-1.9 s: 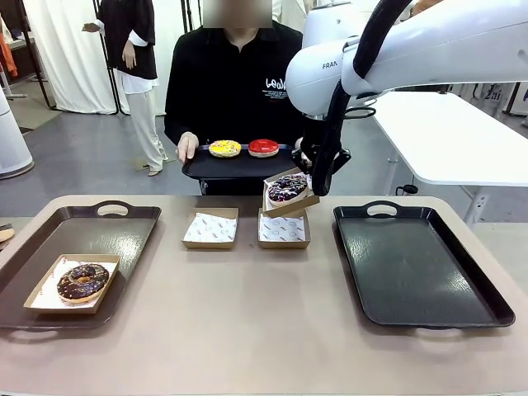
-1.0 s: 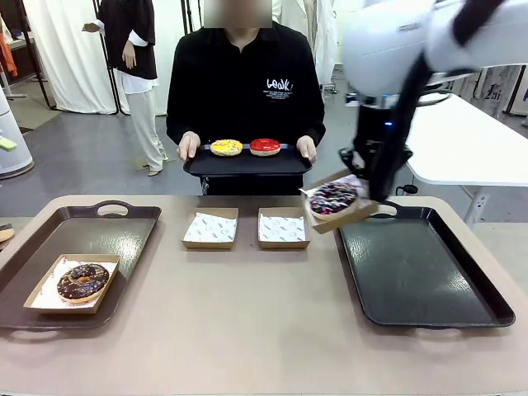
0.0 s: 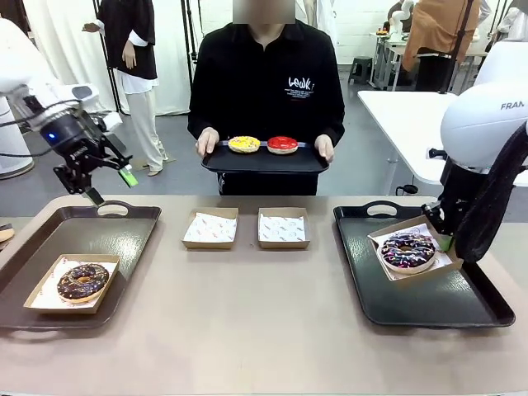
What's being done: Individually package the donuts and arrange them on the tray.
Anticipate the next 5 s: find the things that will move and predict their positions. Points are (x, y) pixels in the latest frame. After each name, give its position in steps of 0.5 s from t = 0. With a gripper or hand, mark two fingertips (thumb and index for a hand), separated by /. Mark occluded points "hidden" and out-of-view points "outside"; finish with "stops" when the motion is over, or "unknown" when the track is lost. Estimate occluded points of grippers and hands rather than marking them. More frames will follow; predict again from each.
chocolate donut with white drizzle: (408, 252) (406, 254) (405, 256) (404, 257) (404, 257) (402, 265) (403, 279) stops
paper-lined cardboard box: (414, 251) (413, 252) (412, 254) (412, 255) (412, 255) (408, 264) (409, 278) stops
robot's left gripper: (132, 187)/(101, 204) (160, 207)/(127, 217) (179, 221)/(145, 224) (178, 223)/(145, 226) (178, 223)/(145, 226) (177, 218)/(144, 219) (184, 214)/(149, 213) (192, 226)/(158, 225) (193, 230)/(159, 227) (193, 231)/(159, 228) (198, 226)/(165, 224)
robot's right gripper: (447, 248)/(446, 248) (443, 254)/(442, 254) (442, 254)/(442, 254) (442, 254)/(442, 254) (442, 254)/(442, 254) (441, 262)/(440, 262) (442, 276)/(441, 276) stops

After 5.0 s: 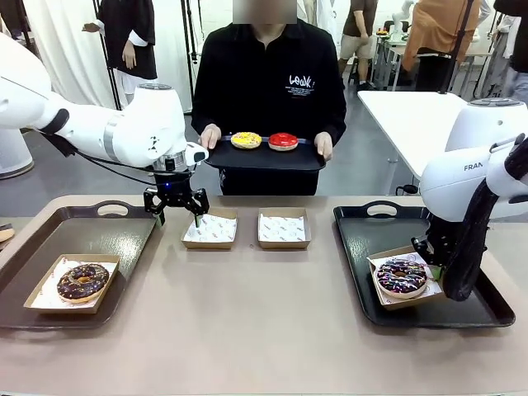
paper-lined cardboard box: (211, 229) (211, 229) (211, 229) (209, 229) (207, 221) (204, 204) (202, 187) (204, 172) stops
yellow frosted donut: (246, 140) (247, 141) (247, 141) (247, 141) (247, 142) (246, 142) (246, 143) (247, 144) (244, 139) (231, 150) (210, 172)
hand on the left: (211, 148)/(204, 152) (213, 148)/(204, 152) (213, 149)/(205, 153) (213, 150)/(204, 154) (212, 150)/(204, 154) (212, 148)/(203, 154) (221, 145)/(212, 152) (264, 134)/(259, 143) (260, 138)/(256, 145) (249, 149)/(243, 157) (231, 173)/(220, 183)
robot's left gripper: (198, 226)/(165, 224) (190, 231)/(174, 230) (188, 226)/(184, 226) (188, 227)/(186, 227) (187, 227)/(187, 227) (185, 215)/(185, 215) (180, 175)/(180, 175) (182, 163)/(181, 163) stops
robot's right gripper: (439, 278)/(438, 278) (451, 277)/(426, 276) (460, 275)/(419, 274) (462, 274)/(417, 273) (463, 272)/(417, 271) (468, 253)/(425, 242) outside/(511, 206) outside outside outside outside

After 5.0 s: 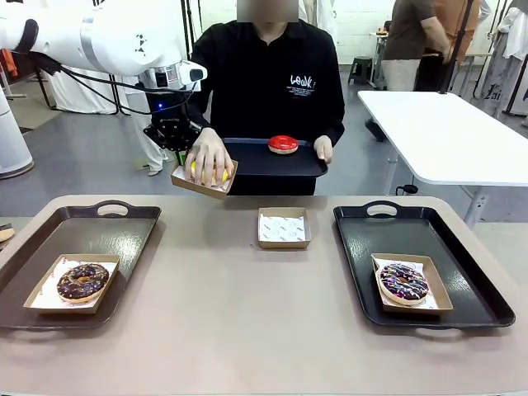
paper-lined cardboard box: (204, 174) (205, 175) (205, 176) (204, 176) (204, 176) (175, 166) (119, 165) (101, 177) (101, 178) (101, 178) (86, 178)
yellow frosted donut: (210, 172) (210, 176) (210, 176) (209, 176) (209, 176) (181, 167) (127, 166) (110, 178) (110, 178) (110, 178) (95, 179)
red glazed donut: (283, 144) (281, 148) (274, 149) (272, 149) (271, 149) (276, 147) (285, 142) (288, 141) (281, 141) (277, 142) (276, 142)
small black serving tray: (266, 158) (264, 162) (256, 163) (254, 163) (253, 162) (259, 159) (268, 155) (271, 153) (265, 153) (260, 154) (259, 154)
hand on the left: (231, 173)/(220, 183) (234, 128)/(229, 134) (203, 150)/(195, 156) (202, 150)/(194, 156) (201, 149)/(192, 155) (205, 149)/(196, 154) (213, 149)/(206, 156) (216, 146)/(209, 153) (210, 147)/(202, 153) (205, 148)/(198, 153) (204, 148)/(197, 155)
hand on the right: (321, 158)/(328, 163) (319, 161)/(327, 165) (311, 163)/(318, 167) (310, 162)/(318, 166) (310, 161)/(317, 165) (315, 157)/(321, 162) (324, 152)/(331, 158) (326, 152)/(333, 158) (319, 151)/(326, 158) stops
robot's left gripper: (182, 164)/(181, 164) (182, 164)/(181, 164) (182, 164)/(181, 164) (182, 164)/(181, 164) (182, 164)/(181, 164) (152, 151)/(151, 151) (91, 154)/(90, 154) (74, 168)/(73, 168) (74, 169)/(74, 169) (74, 169)/(74, 169) (61, 169)/(61, 169)
robot's right gripper: outside outside outside outside outside (521, 225)/(508, 188) (434, 208)/(405, 180) (408, 223)/(373, 203) (408, 223)/(373, 203) (408, 223)/(373, 203) (378, 215)/(339, 202)

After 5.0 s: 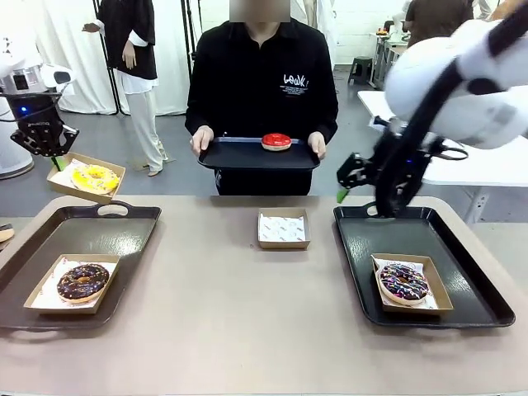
paper-lined cardboard box: (86, 178) (87, 186) (89, 195) (91, 203) (95, 210) (98, 214) (98, 214) (99, 215) (100, 218) (103, 225) (103, 231)
yellow frosted donut: (95, 179) (96, 188) (98, 196) (99, 205) (103, 211) (106, 215) (106, 215) (106, 216) (107, 219) (111, 226) (110, 230)
robot's left gripper: (61, 169)/(61, 169) (67, 183)/(67, 183) (68, 194)/(68, 194) (68, 193)/(68, 193) (69, 199)/(69, 199) (75, 204)/(74, 204) (75, 204)/(74, 204) (75, 204)/(74, 204) (76, 207)/(75, 207) (89, 215)/(72, 214) (90, 215)/(73, 214)
robot's right gripper: (378, 215)/(339, 202) (349, 209)/(312, 203) (333, 211)/(298, 206) (335, 211)/(300, 206) (328, 222)/(296, 219) (326, 230)/(294, 227) (320, 230)/(289, 228) (320, 229)/(288, 227) (320, 228)/(288, 226) (313, 231)/(294, 230) (312, 231)/(295, 231)

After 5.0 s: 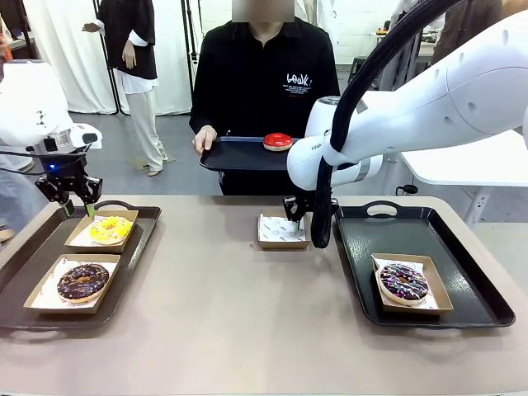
paper-lined cardboard box: (284, 229) (283, 228) (283, 220) (279, 200) (271, 183) (267, 181) (267, 182) (268, 184) stops
red glazed donut: (277, 142) (277, 142) (277, 141) (277, 141) (277, 141) (272, 140) (261, 147) (271, 182) (270, 186) stops
small black serving tray: (261, 154) (261, 154) (261, 154) (261, 154) (261, 154) (261, 155) (263, 155) (263, 156) (260, 158) (255, 161) (245, 162)
hand on the left: (208, 148)/(200, 153) (206, 147)/(199, 155) (222, 142)/(217, 153) (267, 135)/(263, 143) (289, 135)/(284, 143) (283, 130)/(277, 138) (274, 139)/(268, 147) (280, 166)/(279, 181) (271, 154)/(267, 167) (197, 155)/(186, 172) (190, 158)/(182, 163)
robot's left gripper: (90, 215)/(73, 214) (96, 212)/(64, 211) (96, 208)/(60, 209) (50, 180)/(14, 196) outside outside (1, 184)/outside stops
robot's right gripper: (312, 231)/(295, 231) (304, 231)/(303, 231) (306, 229)/(306, 228) (305, 207)/(304, 207) (297, 182)/(296, 182) stops

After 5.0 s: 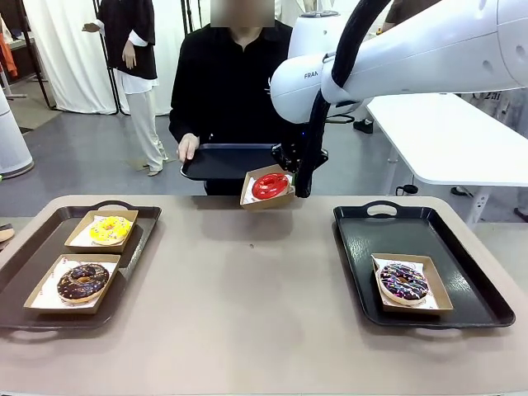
paper-lined cardboard box: (268, 186) (278, 183) (332, 175) (404, 196) (411, 206) (410, 206) (405, 212) (398, 220) (394, 224) (394, 226) (395, 230)
red glazed donut: (270, 186) (276, 183) (327, 176) (398, 199) (404, 210) (404, 210) (398, 215) (392, 222) (388, 227) (388, 229) (390, 232)
small black serving tray: (245, 162) (244, 162) (247, 162) (278, 155) (324, 142) (357, 132) (381, 128) (402, 126) (422, 127) (437, 132) (441, 136)
hand on the left: (190, 158)/(182, 163) (188, 158)/(180, 163) (190, 158)/(182, 163) (222, 158)/(217, 167) (281, 148)/(280, 157) (335, 141)/(334, 148) (377, 142)/(376, 149) (416, 145)/(414, 152) (434, 150)/(434, 157) (456, 163)/(460, 169) (464, 165)/(473, 173)
hand on the right: outside (299, 154)/(307, 160) (300, 157)/(308, 161) (324, 145)/(333, 151) (352, 127)/(362, 130) (358, 113)/(368, 114) (367, 110)/(377, 111) (377, 111)/(387, 112) (392, 112)/(401, 115) outside outside
robot's right gripper: (295, 184)/(295, 184) (297, 183)/(297, 183) (366, 169)/(365, 169) (435, 190)/(434, 190) (441, 204)/(441, 204) (441, 204)/(440, 204) (436, 208)/(436, 208) (424, 216)/(424, 216) (419, 223)/(418, 223) (428, 225)/(408, 224) (431, 223)/(407, 222)

